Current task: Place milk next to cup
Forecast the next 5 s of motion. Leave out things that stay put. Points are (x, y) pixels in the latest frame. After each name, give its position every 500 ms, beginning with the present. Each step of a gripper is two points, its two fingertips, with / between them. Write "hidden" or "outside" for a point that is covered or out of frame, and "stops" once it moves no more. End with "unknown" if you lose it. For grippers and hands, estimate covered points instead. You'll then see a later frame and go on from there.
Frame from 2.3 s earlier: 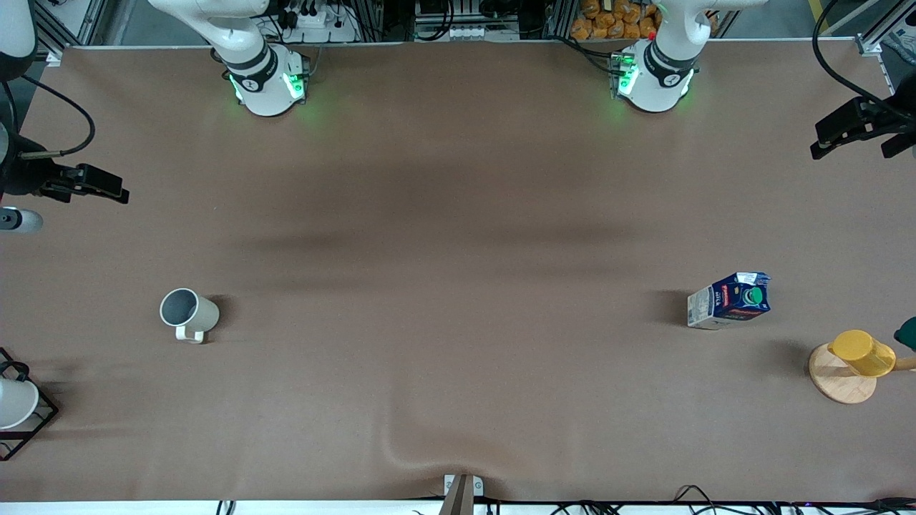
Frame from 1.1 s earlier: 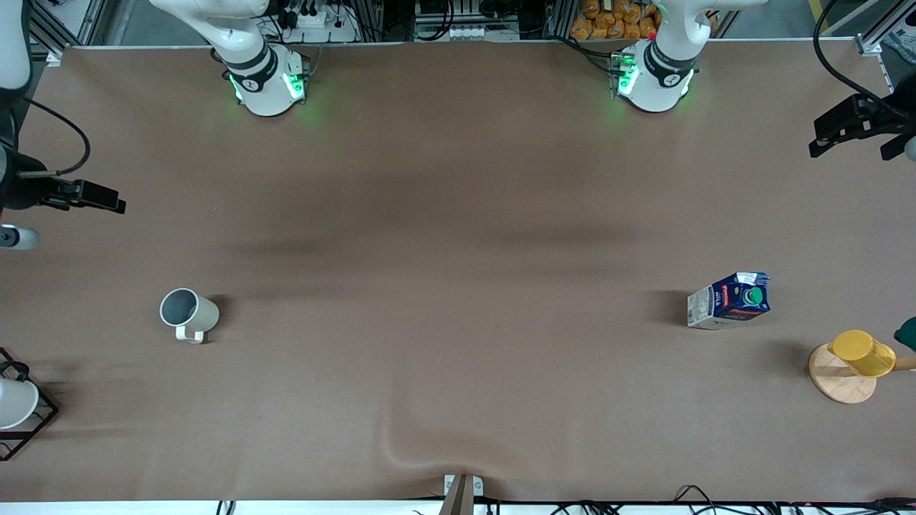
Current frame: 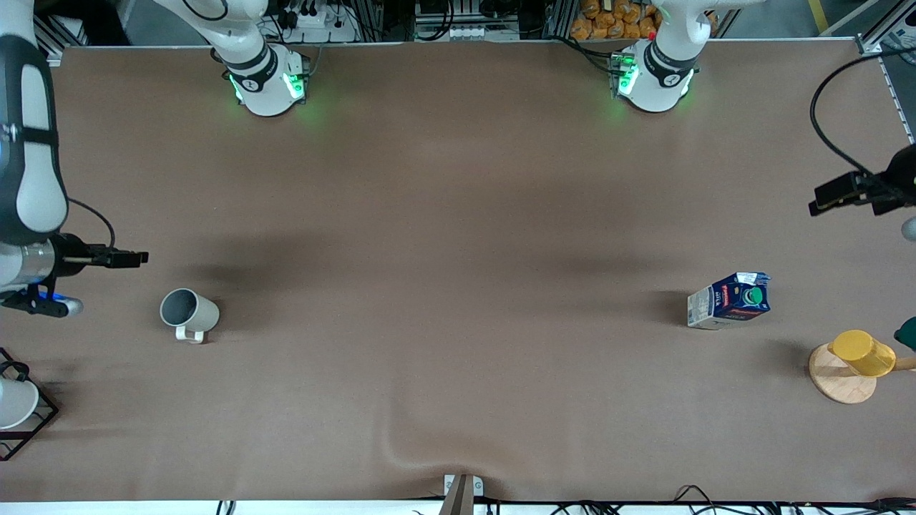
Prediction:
light grey mug: (189, 312) (190, 312) (191, 312) (193, 312) (214, 308) (236, 305) (275, 301) (345, 294) (394, 291) (409, 299) (411, 300)
blue and white milk carton: (728, 300) (728, 300) (728, 300) (728, 300) (728, 300) (728, 300) (728, 300) (731, 300) (739, 298) (738, 285) (693, 267)
robot's left gripper: (813, 212)/(872, 210) (804, 246)/(858, 243) (777, 268)/(827, 266) (740, 290)/(785, 289) (730, 299)/(774, 298) (725, 299)/(768, 298) (722, 297)/(764, 296) (727, 297)/(753, 297) (743, 294)/(770, 294) (746, 281)/(773, 279) (704, 261)/(732, 257)
robot's right gripper: (105, 250)/(145, 257) (111, 279)/(149, 284) (132, 302)/(169, 306) (160, 304)/(185, 306) (170, 310)/(172, 310) (185, 312)/(187, 311) (248, 307)/(250, 306) (335, 305)/(336, 303) (376, 300)/(378, 299) (390, 304)/(394, 300) (355, 321)/(385, 297)

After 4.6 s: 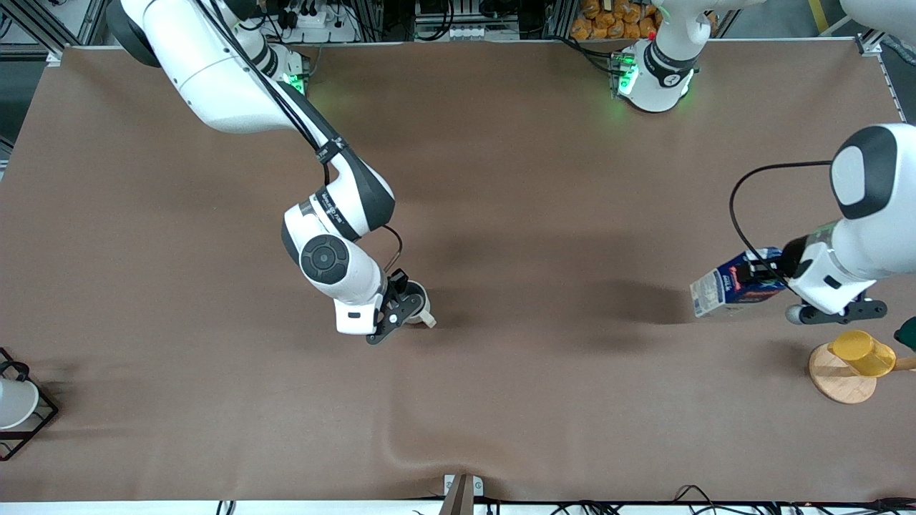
blue and white milk carton: (737, 282) (684, 263) (603, 245) (508, 238) (442, 235) (427, 238) (423, 241) (419, 243) stops
robot's left gripper: (740, 277)/(768, 275) (687, 258)/(716, 254) (604, 232)/(633, 232) (486, 211)/(513, 209) (424, 214)/(450, 211) (412, 217)/(437, 215) (408, 224)/(433, 222) (407, 225)/(436, 222) (401, 226)/(442, 223) (398, 228)/(438, 221) (400, 237)/(440, 228)
robot's right gripper: (388, 306)/(396, 299) (332, 323)/(367, 298) (153, 317)/(197, 304) (84, 282)/(130, 272) (64, 271)/(110, 263) (57, 268)/(102, 260) (57, 268)/(103, 260) (54, 265)/(101, 257) (46, 235)/(98, 231) (25, 208)/(81, 206) (30, 188)/(84, 191)

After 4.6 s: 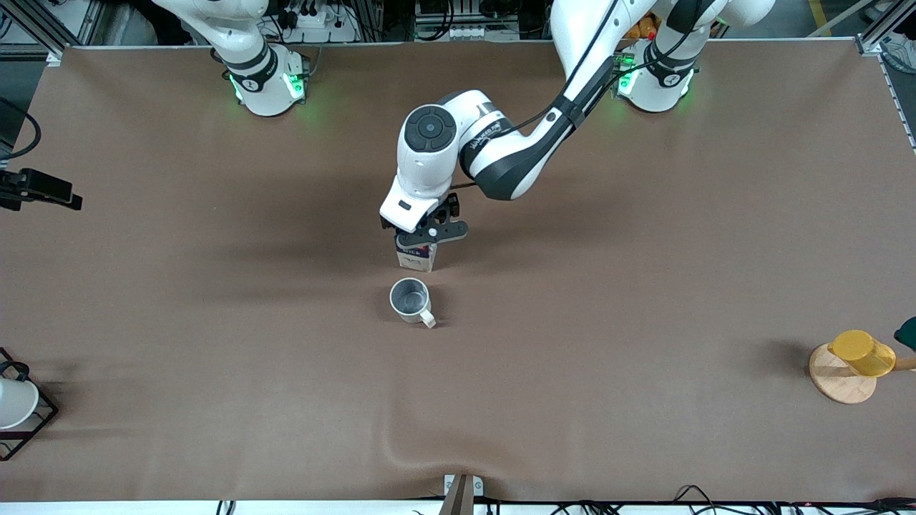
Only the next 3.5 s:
robot's left gripper: (398, 229)/(438, 221) (401, 238)/(441, 228) (395, 236)/(435, 226) (384, 229)/(428, 220) (456, 238)/(503, 223) (595, 252)/(644, 233) (711, 238)/(767, 224) (764, 202)/(825, 201)
robot's right gripper: (22, 205)/(79, 204) (33, 186)/(86, 188) (35, 183)/(86, 186) (35, 183)/(86, 186) (34, 183)/(85, 186) (29, 182)/(80, 186) (48, 192)/(104, 192) (50, 196)/(108, 195)

